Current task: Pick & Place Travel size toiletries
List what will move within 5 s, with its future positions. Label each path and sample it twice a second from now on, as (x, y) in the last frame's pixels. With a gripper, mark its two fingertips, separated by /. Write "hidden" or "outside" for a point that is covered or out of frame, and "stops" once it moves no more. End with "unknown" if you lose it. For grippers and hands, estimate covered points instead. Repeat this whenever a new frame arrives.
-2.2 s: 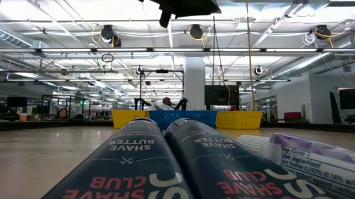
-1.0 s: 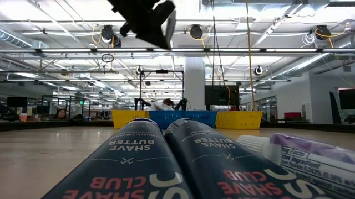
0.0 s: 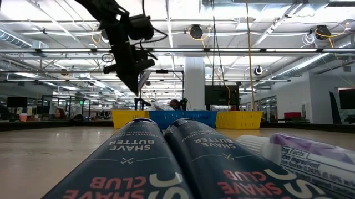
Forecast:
small white tube with red cap: (143, 81) (141, 93) (141, 105) hidden hidden hidden hidden hidden hidden hidden hidden
robot's left gripper: (136, 92)/(136, 92) (133, 106)/(133, 106) (132, 105)/(133, 105) (132, 105)/(135, 105) (142, 96)/(145, 96) (149, 86)/(151, 85) (154, 74)/(156, 71) (152, 70)/(154, 67) stops
robot's right gripper: outside outside outside outside outside (278, 27)/(266, 48) (297, 89)/(285, 110) (283, 136)/(276, 155) (274, 137)/(269, 156) (266, 138)/(259, 167) (279, 165)/(273, 186)

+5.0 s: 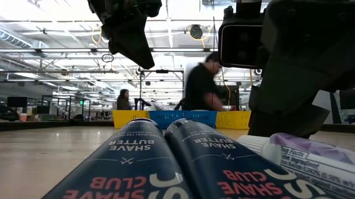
purple and white toothpaste tube: (306, 161) (306, 161) (306, 161) (306, 162) (307, 162) (315, 158) (316, 161) (316, 165) stops
robot's left gripper: (151, 69)/(153, 67) (152, 69)/(154, 67) (152, 69)/(154, 67) (152, 69)/(154, 67) (152, 69)/(154, 67) (152, 69)/(154, 67) (152, 69)/(154, 67) (152, 69)/(154, 67) (154, 68)/(156, 65) (151, 64)/(152, 61) (153, 62)/(154, 59)
robot's right gripper: (279, 165)/(273, 186) (277, 166)/(272, 187) (265, 159)/(262, 181) (269, 168)/(267, 187) (281, 184)/outside (268, 177)/(268, 178) (222, 118)/(222, 118) outside/(263, 21) outside outside (316, 97)/(297, 130)

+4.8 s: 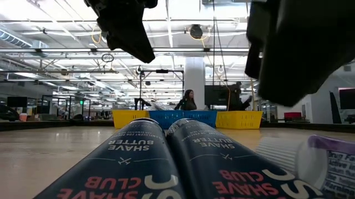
purple and white toothpaste tube: (316, 167) (316, 167) (316, 167) (319, 167) (328, 168) (319, 133) (267, 41) hidden hidden hidden hidden
navy shave butter tube: (126, 164) (126, 164) (126, 164) (124, 164) (113, 165) (110, 165) stops
navy shave butter tube: (228, 164) (228, 164) (228, 164) (226, 164) (217, 165) (214, 165) stops
robot's left gripper: (152, 63)/(154, 60) (153, 62)/(154, 59) (153, 62)/(155, 59) (153, 62)/(155, 59) (153, 62)/(155, 59) (153, 62)/(155, 59) (165, 52)/(167, 49) (194, 12)/(196, 6) outside outside outside
robot's right gripper: (326, 51)/(297, 105) (306, 105)/(290, 133) (292, 98)/(284, 118) (313, 147)/(302, 158) outside (304, 161)/(297, 163) (204, 20)/(205, 27) outside outside outside outside

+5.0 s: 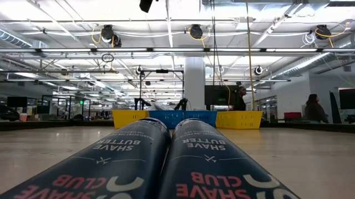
purple and white toothpaste tube: hidden hidden hidden (182, 3) (144, 28) (141, 64) (133, 84) (131, 88) hidden hidden hidden
robot's left gripper: outside outside outside (184, 15)/(184, 15) (144, 45)/(144, 45) (136, 79)/(136, 79) (128, 102)/(128, 102) (128, 101)/(128, 101) (126, 100)/(130, 100) (136, 75)/(138, 72) (126, 50)/(121, 44)

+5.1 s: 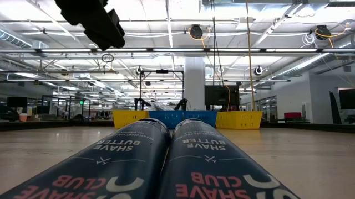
navy shave butter tube: (110, 165) (110, 165) (110, 165) (110, 165) (110, 165) (110, 165) (151, 167) (169, 167) (203, 166) (212, 165) (205, 157)
navy shave butter tube: (214, 165) (214, 165) (214, 165) (214, 165) (214, 165) (214, 165) (250, 165) (269, 164) (288, 160) (301, 159) (299, 156)
robot's left gripper: (125, 47)/(119, 39) (123, 70)/(107, 67) (147, 79)/(127, 72) (152, 22)/(112, 19) (156, 71)/(124, 83) (162, 88)/(130, 101) (154, 138)/(116, 153) (169, 135)/(133, 151) (197, 122)/(158, 144) (222, 118)/(176, 147) (212, 153)/(172, 177)

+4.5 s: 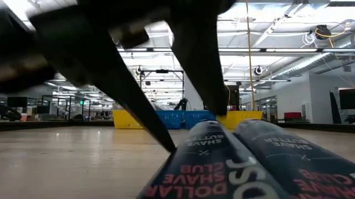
navy shave butter tube: (212, 165) (205, 157) (197, 150) (184, 97) (180, 25) hidden hidden hidden (178, 2) (209, 36) (228, 79)
navy shave butter tube: (301, 159) (299, 156) (298, 154) (299, 152) (303, 151) stops
robot's left gripper: (222, 118)/(176, 147) (212, 153)/(172, 177) (188, 155)/(166, 169) (168, 101)/(155, 110) (163, 30)/(153, 33) outside outside outside (155, 1)/(147, 5) outside outside
robot's right gripper: outside outside outside outside outside outside outside outside outside (216, 25)/(216, 25) (233, 75)/(233, 75)

